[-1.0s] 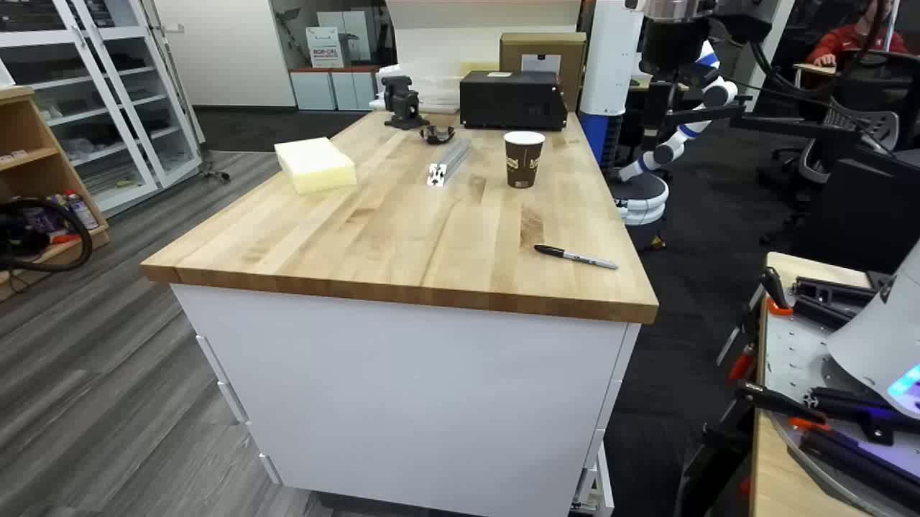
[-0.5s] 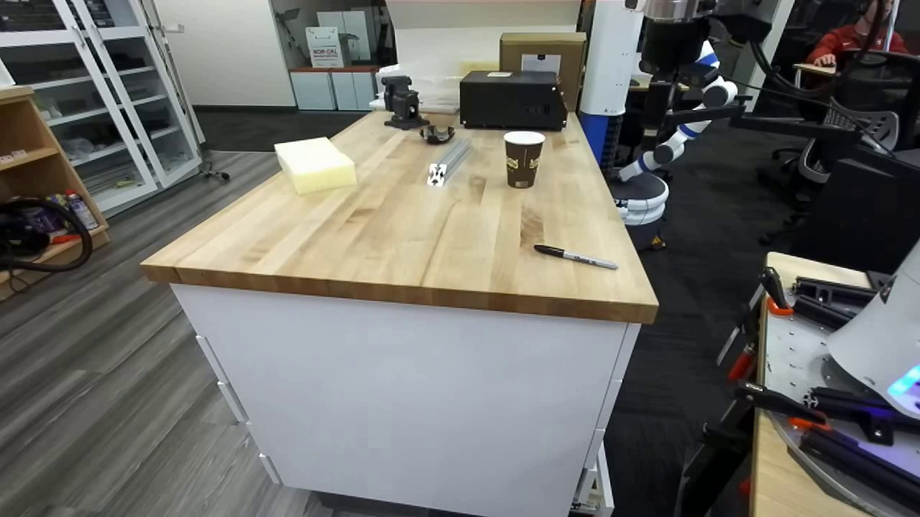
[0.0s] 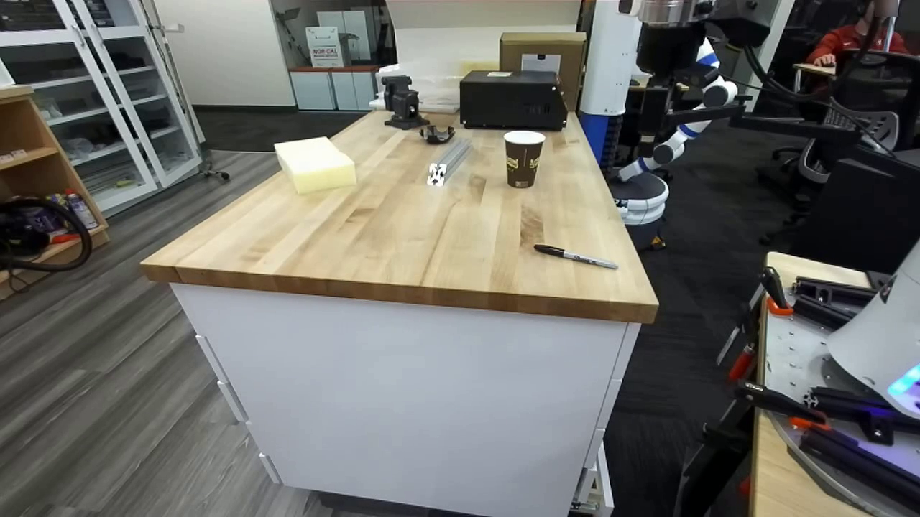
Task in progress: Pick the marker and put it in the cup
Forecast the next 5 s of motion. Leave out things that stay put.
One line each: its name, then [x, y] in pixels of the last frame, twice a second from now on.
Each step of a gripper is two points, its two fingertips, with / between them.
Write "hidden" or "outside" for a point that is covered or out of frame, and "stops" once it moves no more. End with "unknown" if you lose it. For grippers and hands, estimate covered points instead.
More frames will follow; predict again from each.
black and grey marker: [576, 257] [576, 257] [576, 257] [576, 257] [576, 257] [576, 257] [576, 257] [577, 256] [580, 248] [583, 201] [579, 163]
gripper: [650, 132]/[644, 155] [637, 162]/[631, 182] [605, 209]/[599, 231] [585, 246]/[583, 269] [578, 268]/[579, 293] [577, 257]/[577, 290] [581, 243]/[577, 272] [578, 252]/[575, 266] [579, 250]/[578, 254] [583, 199]/[581, 203] [578, 162]/[576, 164]

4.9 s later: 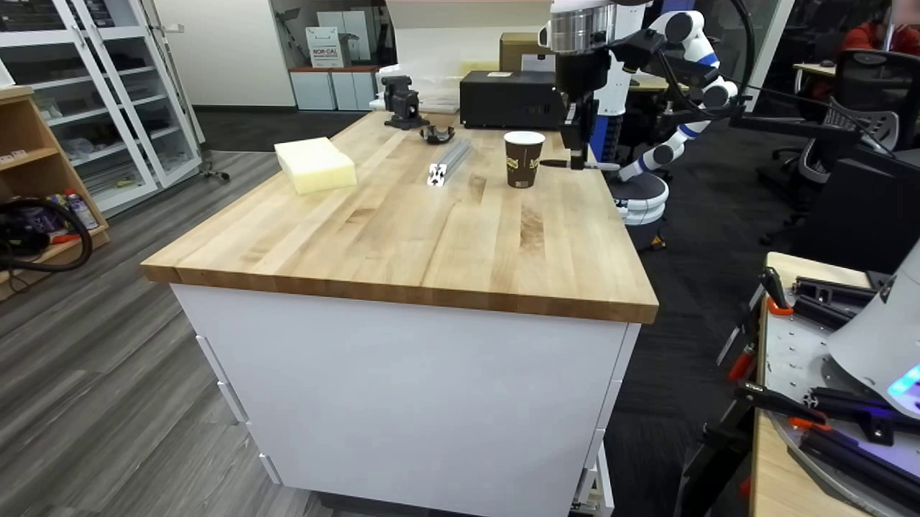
black and grey marker: [579, 165] [574, 146] [569, 138] [564, 130] [552, 124] [550, 119] [551, 119] [551, 122] [544, 132] [527, 154] [526, 155]
gripper: [579, 166]/[578, 168] [574, 147]/[572, 149] [574, 130]/[571, 132] [567, 131]/[564, 134] [551, 126]/[548, 128] [554, 119]/[550, 121] [553, 120]/[549, 122] [553, 122]/[550, 124] [549, 131]/[545, 133] [550, 131]/[541, 135] [529, 106]/[508, 115]

